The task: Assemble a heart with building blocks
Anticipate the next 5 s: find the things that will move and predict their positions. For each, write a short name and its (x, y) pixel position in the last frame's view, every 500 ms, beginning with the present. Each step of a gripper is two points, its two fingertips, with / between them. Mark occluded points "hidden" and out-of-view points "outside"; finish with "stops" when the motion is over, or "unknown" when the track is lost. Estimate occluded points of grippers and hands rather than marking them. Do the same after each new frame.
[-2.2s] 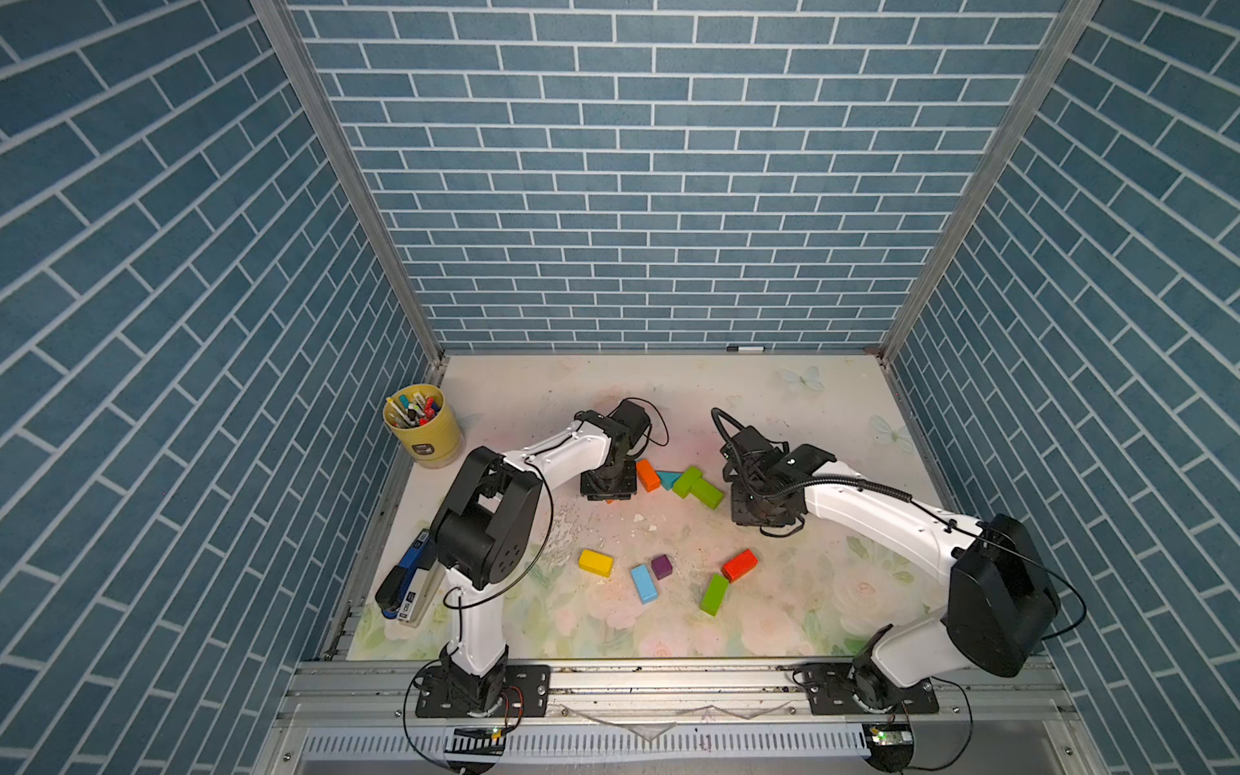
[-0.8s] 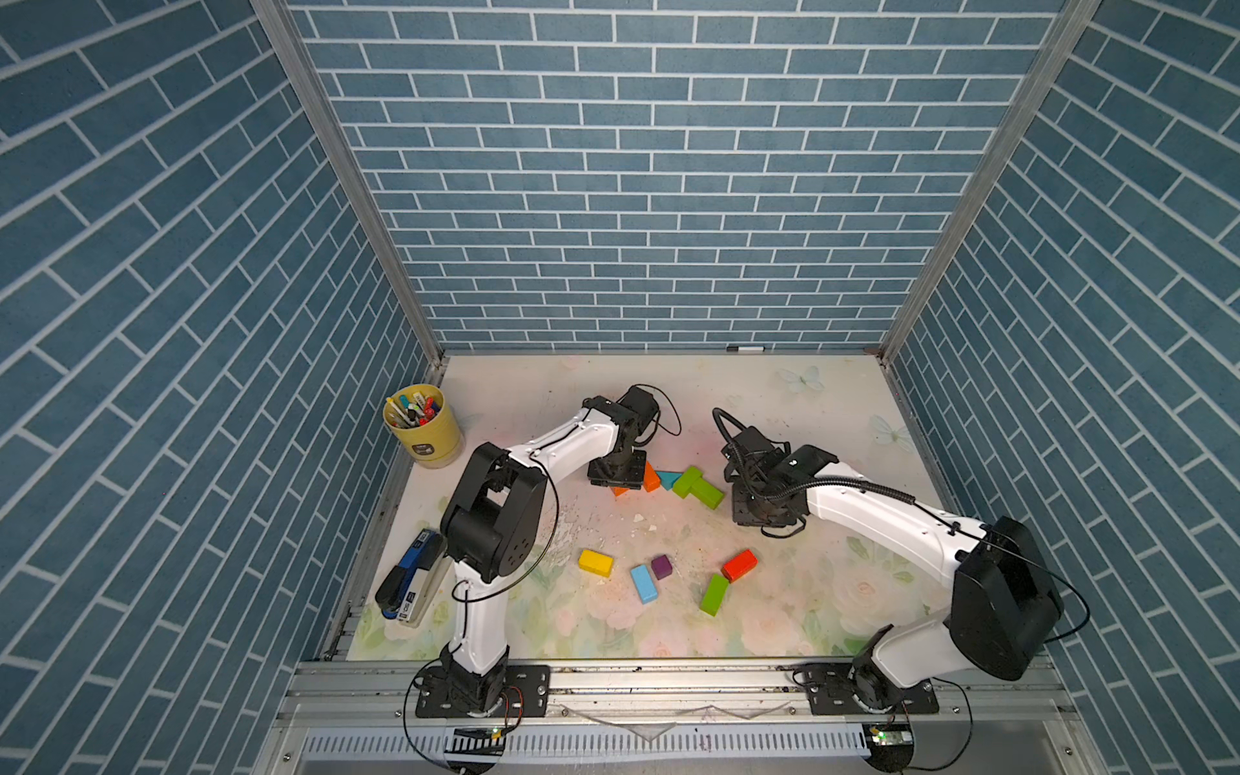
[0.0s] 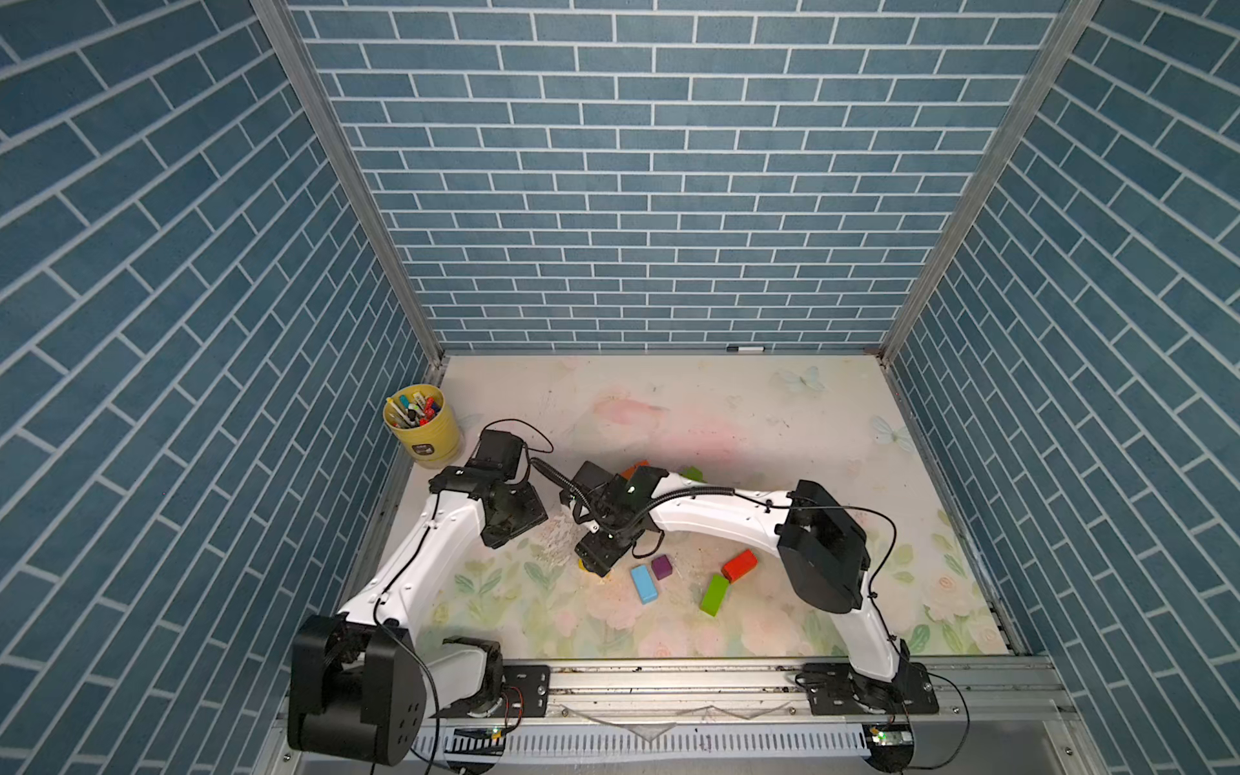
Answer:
yellow block: (595, 562) (616, 556) (627, 537) (638, 518) (631, 507) stops
robot's left gripper: (514, 532)/(541, 517) (518, 532)/(543, 517) (526, 530)/(549, 516) (527, 529)/(550, 515) (527, 528)/(551, 514) (528, 529)/(551, 515) (528, 529)/(551, 515) (527, 529)/(551, 515) (527, 530)/(551, 516) (555, 545)/(584, 538) (604, 582)/(645, 583)
robot's right gripper: (587, 567)/(610, 542) (603, 556)/(612, 545) (626, 516)/(648, 502) (632, 517)/(642, 511) (624, 508)/(635, 502) (623, 507)/(636, 499) (627, 510)/(640, 502) (628, 508)/(639, 501) (624, 509)/(638, 500) (627, 513)/(651, 498) (735, 493)/(766, 490)

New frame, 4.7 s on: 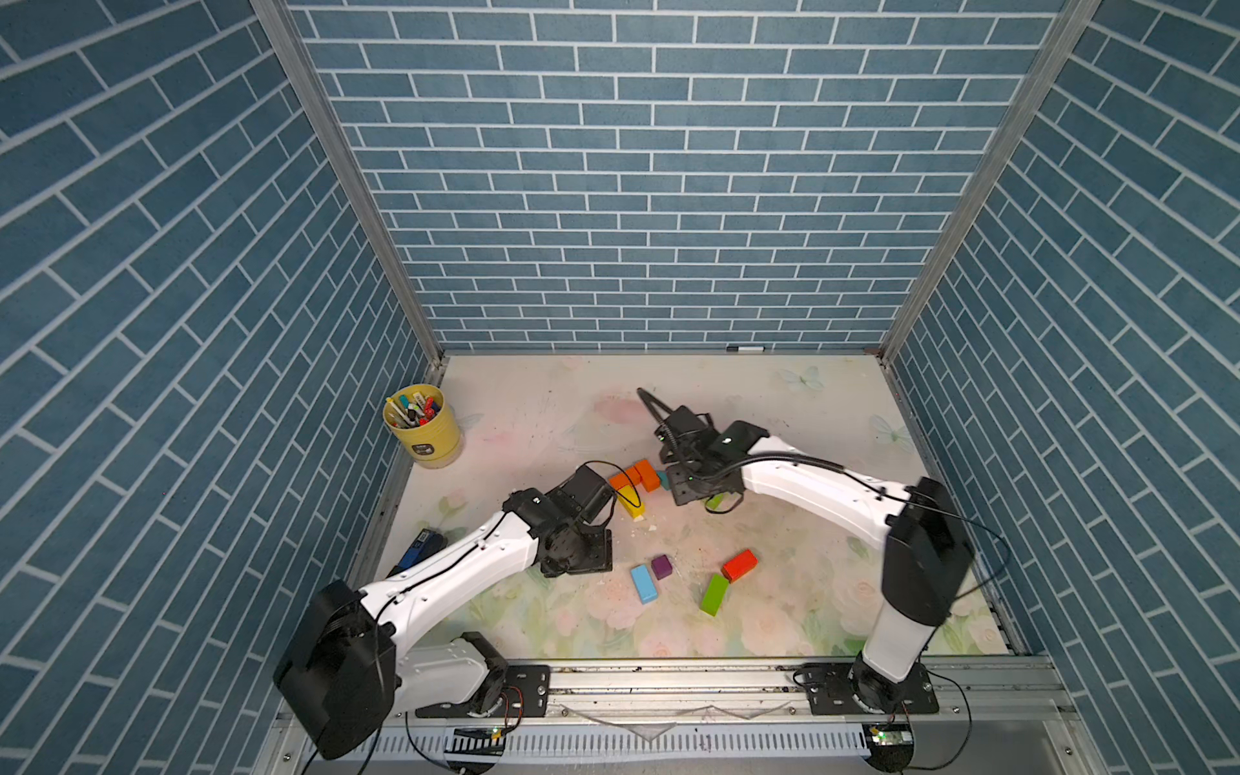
light blue block: (643, 583) (643, 583) (643, 583) (640, 585) (633, 580) (683, 539) (697, 535) (699, 521) stops
robot's left gripper: (573, 565)/(608, 561) (620, 583)/(662, 587) (622, 584)/(651, 586) (621, 579)/(654, 584) (622, 586)/(638, 588) (684, 516)/(697, 523) (692, 526)/(709, 538) (697, 510)/(709, 518) (695, 510)/(707, 519) (696, 505)/(707, 513) (691, 501)/(710, 515)
robot's right gripper: (676, 489)/(705, 480) (746, 506)/(777, 504) (761, 508)/(783, 508) (759, 509)/(779, 509) (761, 510)/(776, 510) (792, 499)/(806, 503) (802, 505)/(816, 510) stops

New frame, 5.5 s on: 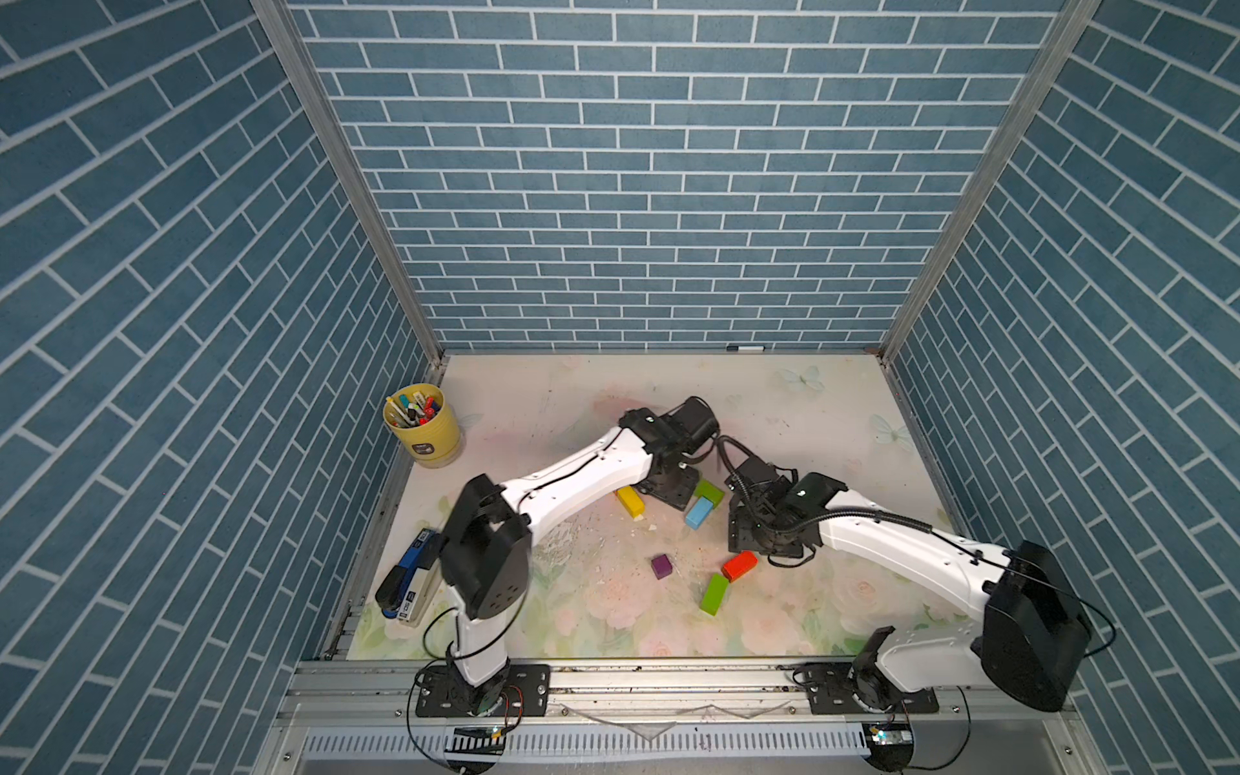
red block: (740, 564) hidden hidden (740, 564) (750, 577) hidden hidden (659, 553) (659, 548) (658, 543) (657, 525)
robot's left gripper: (654, 485)/(681, 499) (559, 527)/(590, 525) (568, 522)/(598, 520) (579, 521)/(609, 520) (587, 520)/(616, 520) (567, 514)/(596, 511) (551, 521)/(581, 516) stops
robot's right gripper: (733, 541)/(772, 545) (700, 572)/(735, 572) (710, 564)/(749, 565) (724, 545)/(758, 555) (743, 577)/(757, 581) (679, 534)/(692, 528) (655, 538)/(665, 529) (651, 563)/(661, 554) (652, 553)/(662, 544) (651, 550)/(661, 541) (651, 530)/(661, 522)

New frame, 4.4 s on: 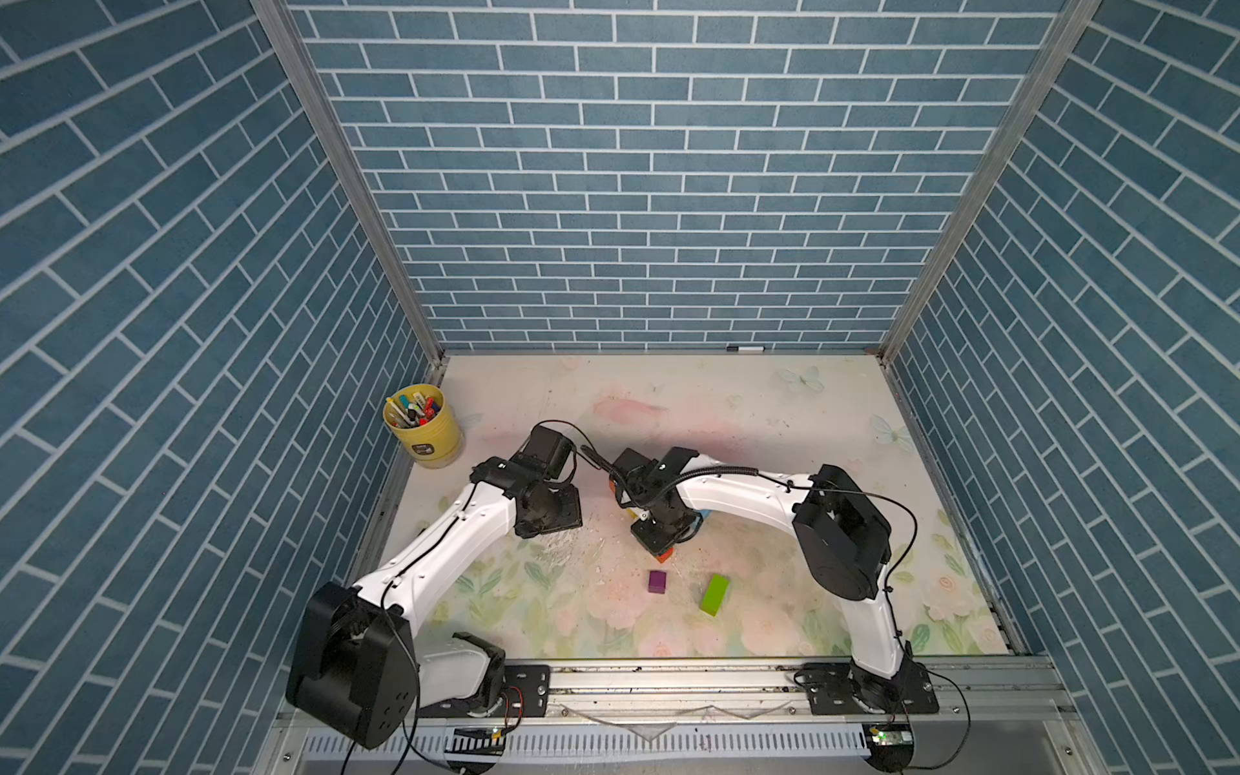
robot's left gripper: (548, 524)/(577, 518) (547, 523)/(576, 517) (547, 522)/(577, 516) (547, 522)/(577, 515) (549, 522)/(578, 515) (550, 521)/(579, 514) (550, 524)/(579, 517) (550, 525)/(579, 518) (549, 527)/(579, 520) (616, 525)/(652, 533) (703, 588)/(734, 617)
robot's right gripper: (652, 552)/(662, 543) (652, 536)/(662, 527) (651, 528)/(661, 519) (650, 528)/(660, 519) (647, 527)/(657, 518) (641, 533)/(659, 518) (645, 530)/(658, 518) (646, 528)/(656, 518) (641, 530)/(660, 514) (736, 446)/(770, 444) (807, 509)/(841, 518)

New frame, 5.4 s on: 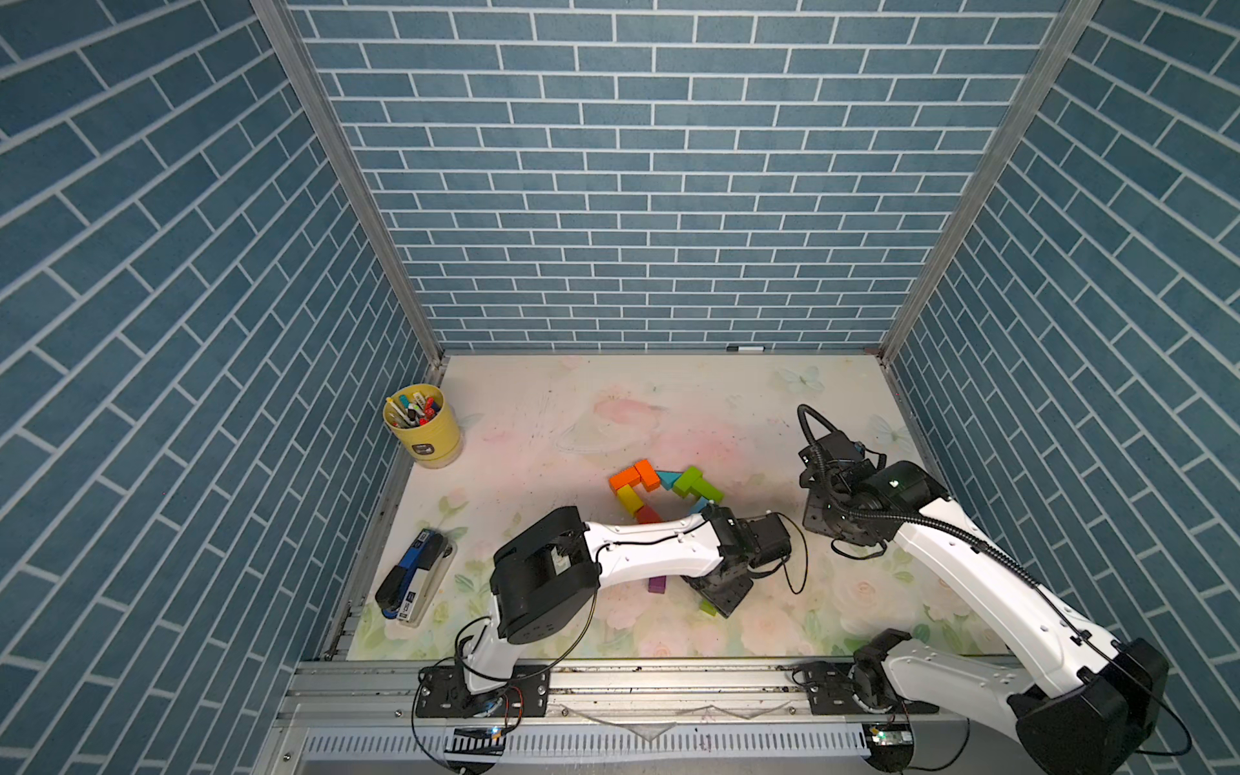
green block: (715, 595) (703, 579) (687, 553) (682, 541) stops
robot's left gripper: (701, 581)/(725, 603) (704, 573)/(716, 584) (679, 533)/(691, 542) (678, 530)/(694, 542) (679, 528)/(691, 537) (675, 525)/(692, 538) (677, 527)/(690, 536) (672, 520)/(692, 535) (660, 503)/(683, 517) (637, 492)/(660, 502) (603, 469)/(631, 473)
robot's right gripper: (815, 517)/(839, 524) (820, 518)/(834, 522) (818, 516)/(830, 519) (817, 515)/(830, 519) (817, 512)/(830, 516) (817, 512)/(829, 516) (817, 512)/(829, 516) (815, 513)/(827, 516) (759, 537)/(788, 537) (754, 542)/(784, 543) (715, 566)/(748, 560)

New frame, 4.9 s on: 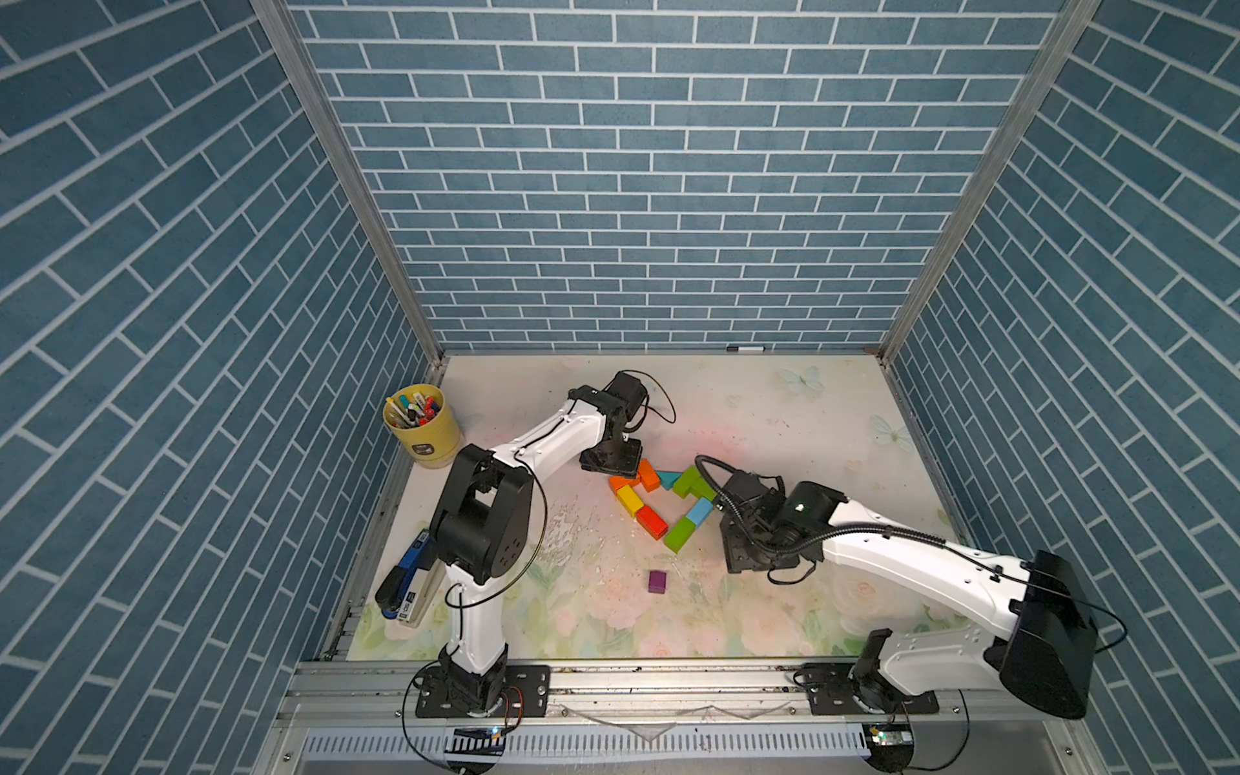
robot's left gripper: (603, 469)/(631, 474) (610, 476)/(637, 479) (615, 474)/(640, 477) (605, 473)/(631, 475) (597, 467)/(624, 468) (596, 468)/(623, 469) (601, 473)/(627, 474) (599, 475)/(626, 475) (565, 464)/(595, 461) (559, 483)/(589, 477) (555, 481)/(586, 476)
robot's right gripper: (728, 558)/(762, 555) (705, 569)/(737, 563) (675, 552)/(706, 543) (648, 535)/(674, 520) (643, 529)/(658, 518) (643, 530)/(658, 519) (659, 554)/(687, 536) (660, 590)/(693, 572) (659, 600)/(681, 589) (670, 564)/(686, 559) (653, 565)/(683, 554)

